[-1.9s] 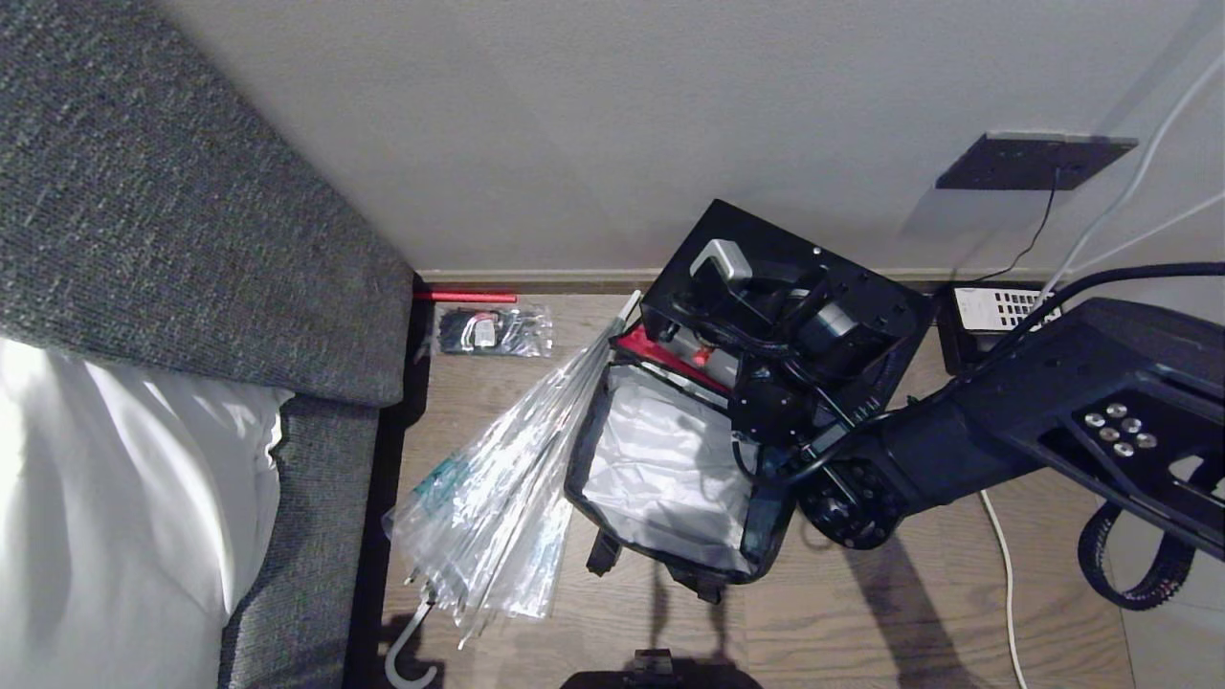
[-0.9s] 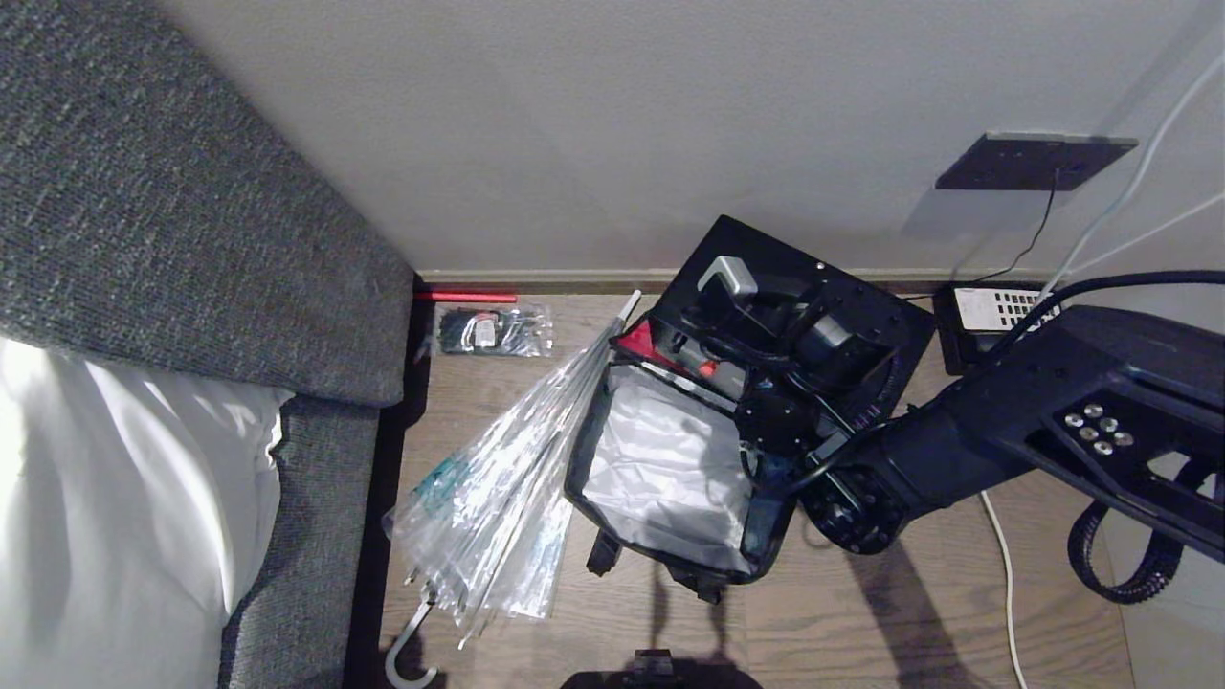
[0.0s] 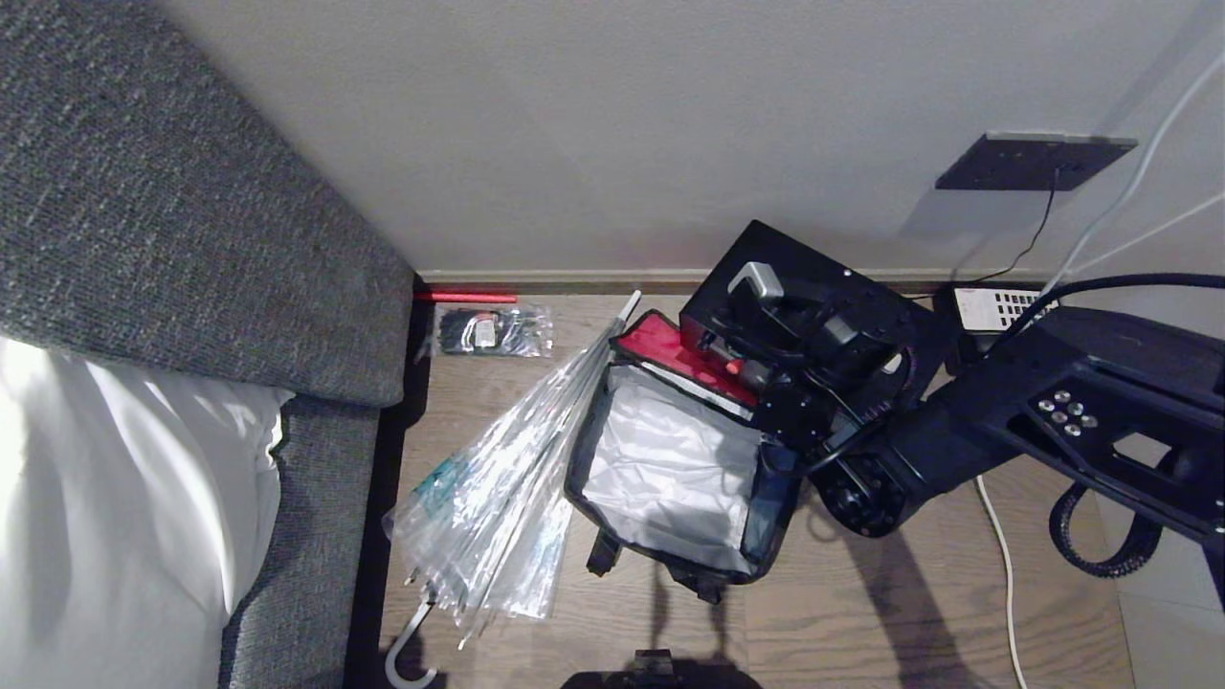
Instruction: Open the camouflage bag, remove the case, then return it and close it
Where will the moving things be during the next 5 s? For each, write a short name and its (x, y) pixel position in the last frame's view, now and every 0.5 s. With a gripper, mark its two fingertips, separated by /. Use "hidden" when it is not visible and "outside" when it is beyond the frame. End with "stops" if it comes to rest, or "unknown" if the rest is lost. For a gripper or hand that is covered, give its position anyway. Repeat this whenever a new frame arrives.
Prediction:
black case with handle: (808, 343) (824, 354) (819, 367) (808, 382) stops
right gripper: (815, 335)/(827, 316) (831, 345)/(843, 327) (823, 360)/(835, 342) (809, 377)/(820, 362) (796, 391)/(823, 366) (780, 408)/(833, 366) (765, 440)/(832, 385) (769, 439)/(837, 380) (885, 367)/(976, 307) outside outside

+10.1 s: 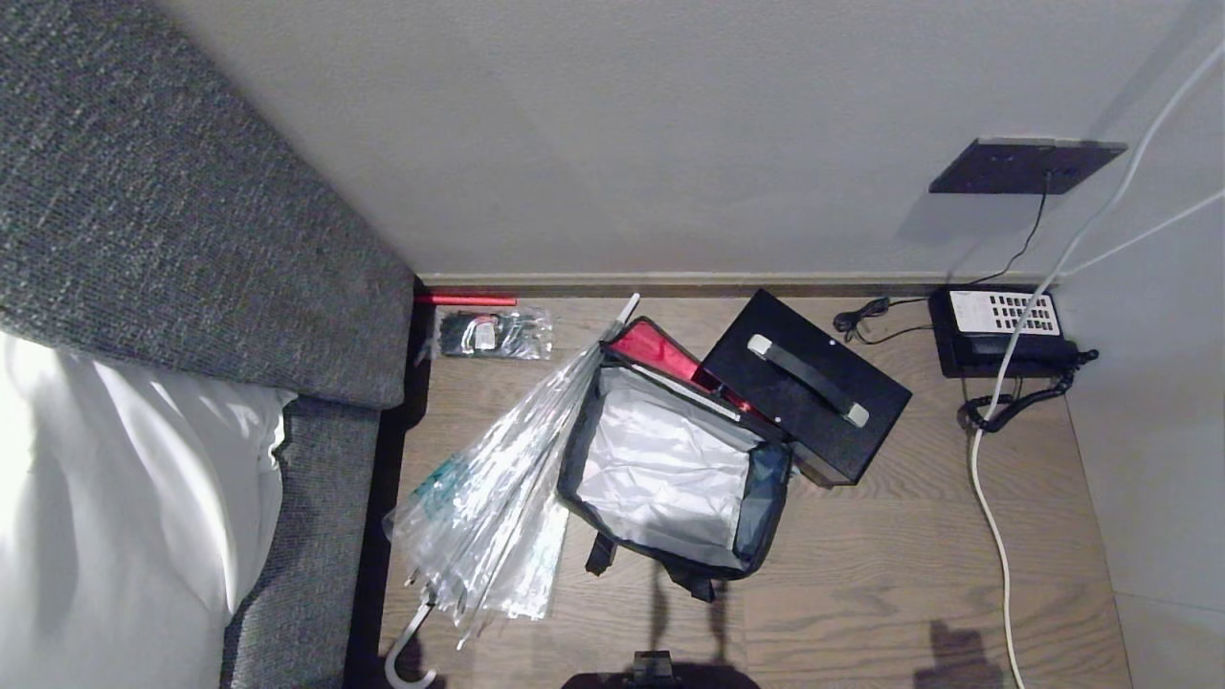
black case with handle: (802, 389) (802, 389) (802, 389) (802, 390) (794, 402) (787, 423) (783, 436) (783, 436) (780, 428) stops
camouflage bag with silver lining: (672, 461) (672, 461) (672, 461) (672, 461) (670, 471) (670, 488) stops

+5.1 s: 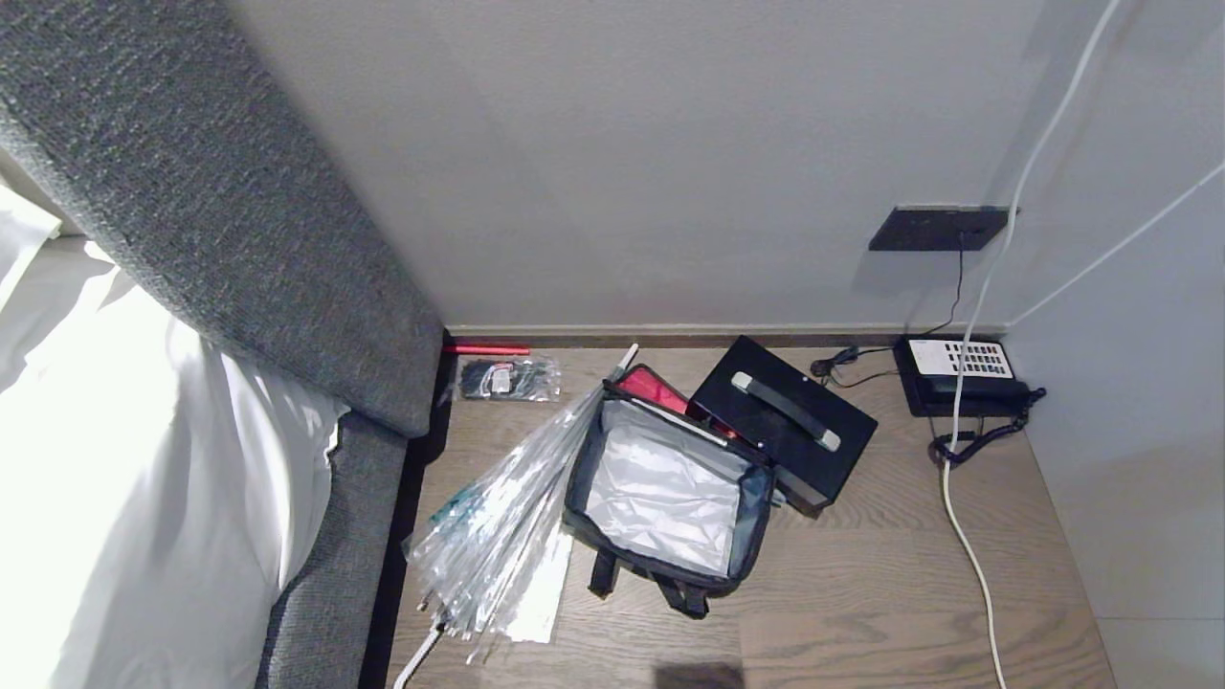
right gripper: outside outside outside outside outside outside outside (1149, 448)/(1136, 429) (1010, 451)/(1035, 419) (870, 454)/(935, 410) (788, 452)/(873, 401)

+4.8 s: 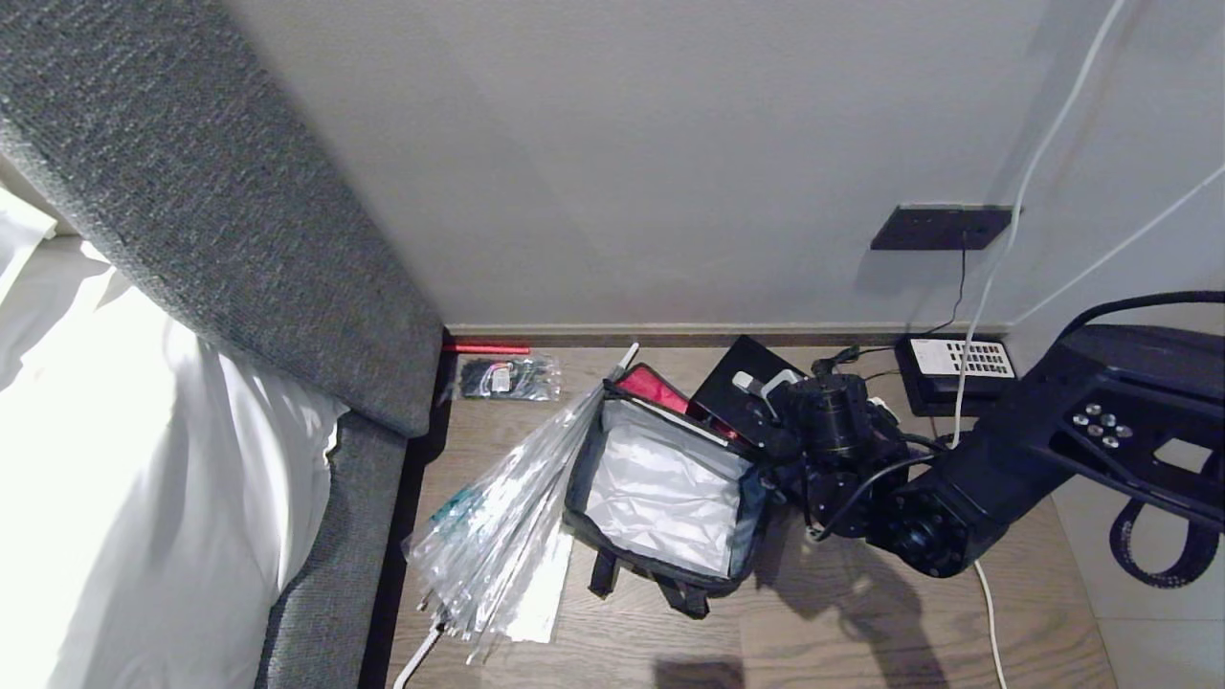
right gripper: (787, 455)/(875, 404) (789, 447)/(871, 397) (787, 442)/(861, 392) (766, 450)/(834, 400) (768, 427)/(831, 377) (766, 420)/(828, 371) (773, 408)/(838, 359) (783, 395)/(854, 343) (793, 383)/(869, 330) (810, 374)/(890, 319) (838, 382)/(922, 331)

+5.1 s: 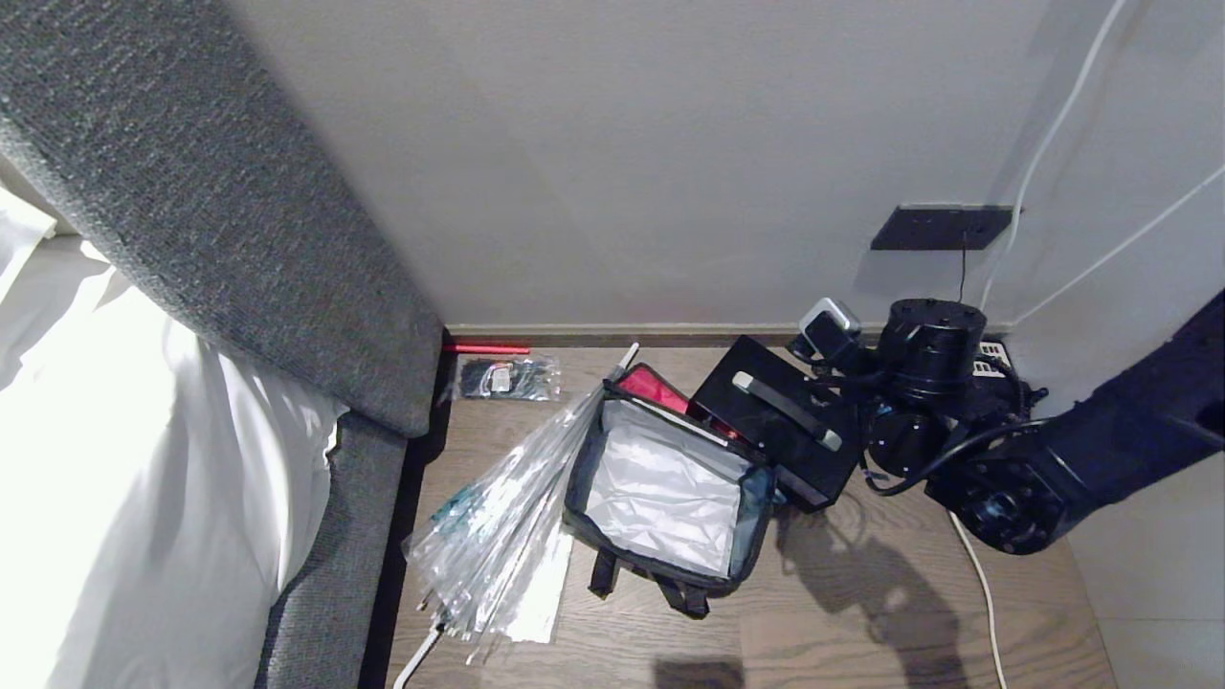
right gripper: (842, 383)/(926, 333) (966, 379)/(1033, 383) (1080, 386)/(1131, 432) (1127, 392)/(1170, 452) (1116, 397)/(1160, 454) (1103, 391)/(1148, 451) (1115, 383)/(1152, 449) (1111, 394)/(1145, 457) (994, 406)/(1038, 466) (847, 423)/(897, 462) (762, 471)/(825, 477)

